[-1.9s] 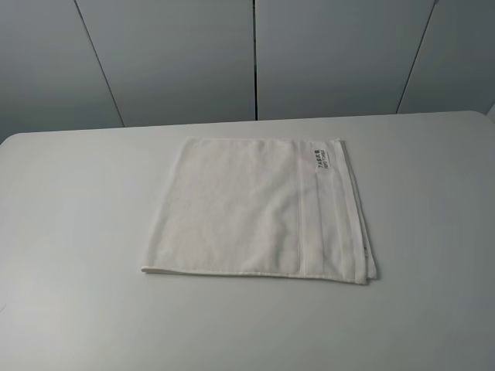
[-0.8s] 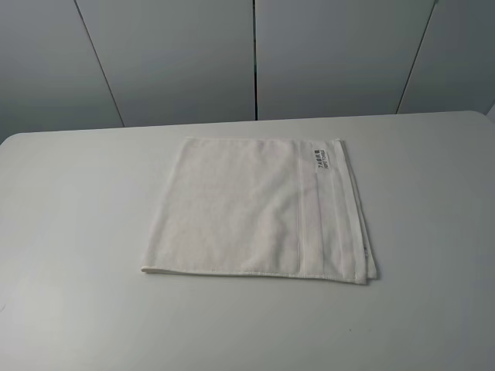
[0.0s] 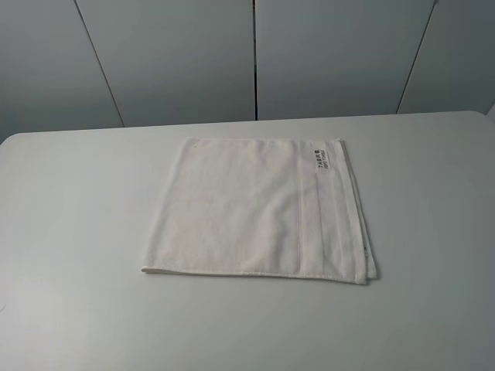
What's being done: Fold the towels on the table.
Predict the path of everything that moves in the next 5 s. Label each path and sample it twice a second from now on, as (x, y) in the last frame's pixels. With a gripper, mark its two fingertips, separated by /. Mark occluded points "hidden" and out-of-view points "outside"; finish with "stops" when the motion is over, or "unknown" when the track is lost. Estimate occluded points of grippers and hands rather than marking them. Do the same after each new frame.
left gripper: outside outside outside outside outside outside (34, 145)/(10, 113) (119, 224)/(107, 179) (142, 282)/(149, 237) (144, 288)/(151, 246) (147, 294)/(153, 255)
right gripper: outside outside outside outside outside outside (441, 115)/(451, 102) (374, 186)/(389, 164) (371, 202)/(385, 157) (374, 210)/(379, 160) (376, 217)/(374, 162)

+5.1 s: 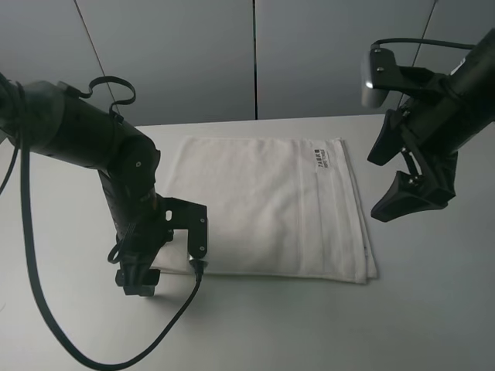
white towel: (260, 209) (260, 209) (260, 209) (260, 209) (260, 209) (261, 210) (261, 211) (261, 211) (261, 216) (261, 225) (264, 222)
left gripper: (147, 294)/(153, 257) (147, 294)/(153, 257) (147, 294)/(153, 257) (148, 293)/(154, 258) (149, 292)/(155, 259) (150, 291)/(156, 261) (152, 288)/(157, 265) (156, 270)/(158, 259) (156, 267)/(158, 260) (155, 276)/(156, 270) (157, 248)/(159, 242)
right gripper: (377, 218)/(373, 162) (371, 261)/(353, 206) (380, 304)/(360, 243) (376, 305)/(359, 251) (373, 307)/(358, 258) (367, 303)/(356, 263) (353, 280)/(349, 263) (347, 270)/(345, 262) (349, 275)/(348, 267) (354, 284)/(353, 275) (359, 271)/(359, 262)

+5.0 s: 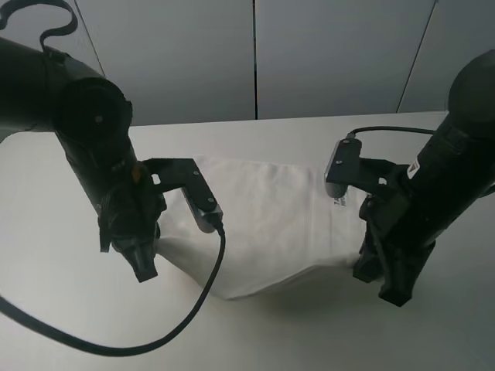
white towel: (263, 223) (270, 216) (270, 206) (276, 189) (273, 186) (270, 182) (269, 176) (270, 190) stops
left gripper: (156, 250)/(158, 244) (169, 223)/(170, 217) (166, 193)/(166, 188) (170, 174)/(171, 170) (171, 164)/(172, 159) (172, 154)/(172, 149) (169, 145)/(170, 140) (187, 164)/(176, 165) (188, 163)/(174, 163) (175, 157)/(134, 149) (183, 182)/(144, 175)
right gripper: (359, 274)/(360, 265) (354, 236)/(356, 229) (350, 191)/(352, 185) (356, 171)/(358, 164) (353, 167)/(355, 161) (350, 162)/(352, 157) (347, 157)/(349, 152) (346, 167)/(366, 157) (334, 175)/(397, 167) (343, 167)/(405, 166) (347, 173)/(412, 172)

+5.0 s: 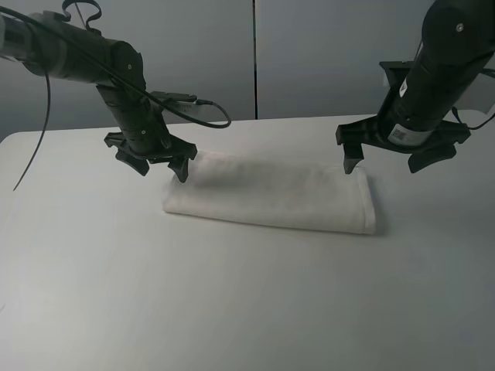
right gripper: (347, 173)/(412, 172) (342, 190)/(404, 188) (343, 190)/(404, 187) (343, 190)/(404, 187) (342, 189)/(403, 186) (339, 186)/(400, 184) (335, 185)/(394, 183) (330, 185)/(385, 185) (332, 184)/(385, 189) (337, 196)/(389, 199) (335, 196)/(389, 201)

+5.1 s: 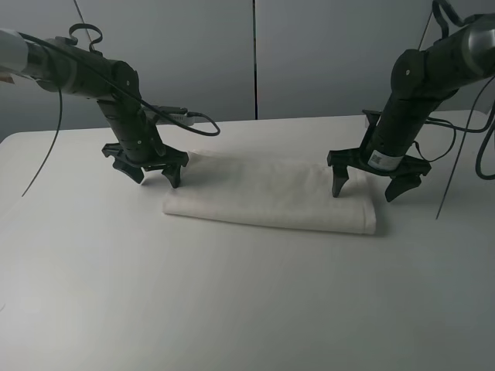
white towel: (271, 193) (271, 193) (270, 193) (270, 193) (268, 179) (247, 180) (234, 179) (229, 179) (227, 180) (227, 182) (230, 190)
left gripper: (176, 187)/(140, 183) (176, 187)/(140, 183) (177, 188)/(141, 183) (177, 188)/(141, 183) (177, 189)/(141, 184) (177, 189)/(141, 184) (177, 189)/(141, 184) (176, 190)/(141, 185) (185, 169)/(149, 166) (191, 137)/(156, 136) (192, 106)/(157, 109)
right gripper: (335, 196)/(388, 201) (342, 202)/(374, 205) (342, 202)/(357, 196) (343, 200)/(358, 194) (340, 158)/(358, 152) (288, 145)/(308, 141) (250, 139)/(270, 137) (226, 136)/(246, 135) (224, 136)/(243, 134) (217, 131)/(242, 135) (189, 110)/(236, 136)

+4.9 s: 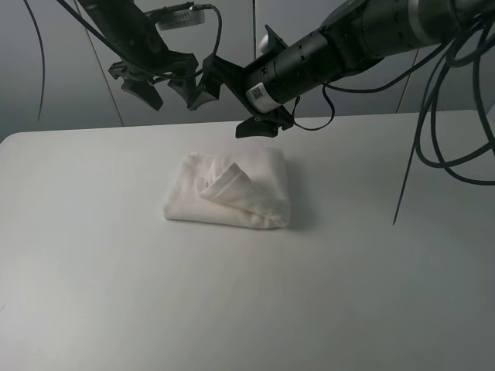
left gripper: (193, 107)/(158, 110) (186, 93)/(150, 95) (143, 76)/(111, 71) (59, 78)/(42, 68) (8, 79)/(0, 66) outside outside outside outside outside outside
right gripper: (191, 109)/(237, 135) (198, 119)/(250, 133) (262, 113)/(308, 109) (355, 74)/(382, 61) (411, 50)/(426, 32) outside outside outside outside outside outside

